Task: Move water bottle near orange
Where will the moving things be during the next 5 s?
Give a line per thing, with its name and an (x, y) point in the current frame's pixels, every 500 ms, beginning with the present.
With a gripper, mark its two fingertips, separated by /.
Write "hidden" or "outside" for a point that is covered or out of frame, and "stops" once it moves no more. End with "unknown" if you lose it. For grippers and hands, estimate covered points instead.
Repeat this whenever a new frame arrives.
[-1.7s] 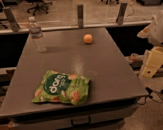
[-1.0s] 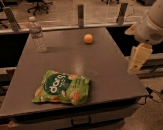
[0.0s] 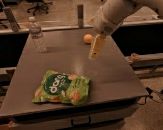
clear plastic water bottle: (37, 36) (37, 36) (37, 36) (37, 36) (37, 36) (37, 36) (37, 36) (37, 36) (41, 33) (47, 29) (49, 27)
robot gripper: (92, 59)/(91, 55) (78, 54)/(78, 50) (64, 50)/(64, 45) (59, 51)/(59, 45) (53, 51)/(54, 45) (47, 52)/(48, 45) (39, 52)/(40, 44) (32, 50)/(33, 41) (35, 44)/(36, 37) (43, 37)/(43, 32) (45, 35)/(45, 30)

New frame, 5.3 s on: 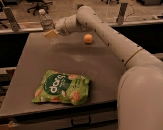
clear plastic water bottle: (49, 27) (57, 21) (69, 14) (82, 10) (96, 9) (105, 15) (105, 19) (103, 23) (101, 26) (99, 26) (99, 26)
robot gripper: (45, 36)/(45, 30) (53, 29)/(53, 24) (65, 22)/(65, 17) (77, 18)/(78, 13) (90, 17)/(91, 12) (98, 21)/(101, 16) (99, 24)/(101, 20) (96, 28)/(98, 23) (94, 30)/(96, 26) (92, 32)/(95, 26) (89, 35)/(94, 25)

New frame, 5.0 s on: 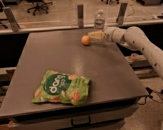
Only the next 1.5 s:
robot gripper: (89, 35)/(94, 25) (89, 36)/(94, 25) (90, 34)/(95, 23) (93, 32)/(98, 21)

